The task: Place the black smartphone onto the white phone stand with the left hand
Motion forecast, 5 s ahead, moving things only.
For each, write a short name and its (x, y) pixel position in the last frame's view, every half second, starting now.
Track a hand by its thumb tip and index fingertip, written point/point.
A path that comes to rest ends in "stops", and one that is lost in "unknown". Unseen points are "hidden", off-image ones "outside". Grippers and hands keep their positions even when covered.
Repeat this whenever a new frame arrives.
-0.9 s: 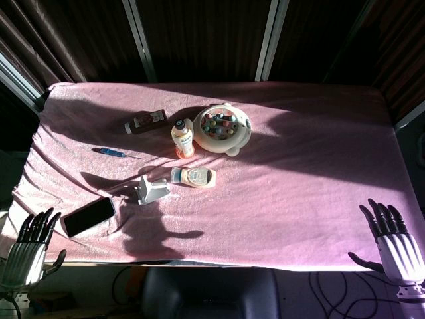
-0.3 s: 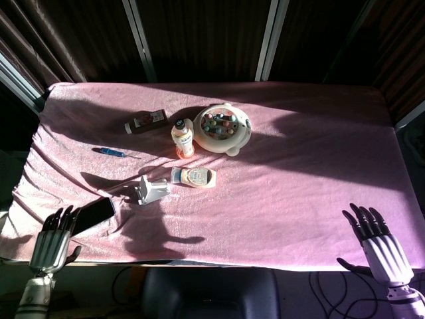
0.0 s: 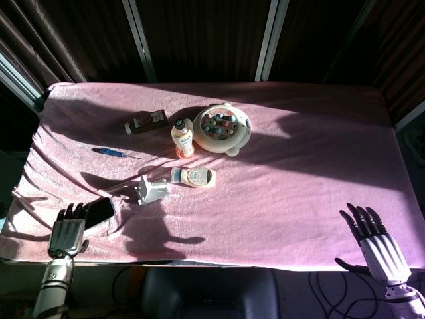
black smartphone: (88, 217) (88, 217) (88, 217) (88, 217) (87, 216) (86, 215) (86, 214) (86, 213) (89, 216) (91, 206) (94, 187)
left robot hand: (87, 241)/(90, 204) (102, 236)/(102, 199) (99, 231)/(97, 197) (97, 230)/(96, 198) (97, 228)/(96, 198) (96, 226)/(95, 197) (96, 225)/(96, 196) (97, 224)/(96, 195) (99, 224)/(98, 197) (99, 215)/(96, 186) (100, 197)/(93, 168)
right robot hand: (335, 259)/(340, 211) (334, 262)/(337, 213) (335, 263)/(337, 213) (335, 262)/(338, 213) (334, 263)/(336, 213) (334, 263)/(336, 213) (333, 263)/(335, 214) stops

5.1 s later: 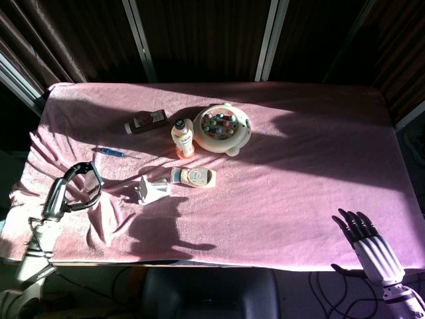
black smartphone: (95, 183) (124, 174) (137, 179) (138, 181) (141, 181) stops
left robot hand: (100, 194)/(92, 164) (127, 187)/(120, 156) (137, 191)/(135, 162) (141, 192)/(136, 164) (143, 192)/(138, 165) (143, 192)/(139, 165) (144, 192)/(139, 166) (144, 193)/(140, 166) (143, 193)/(138, 159) (135, 195)/(128, 156) (91, 217)/(85, 181)

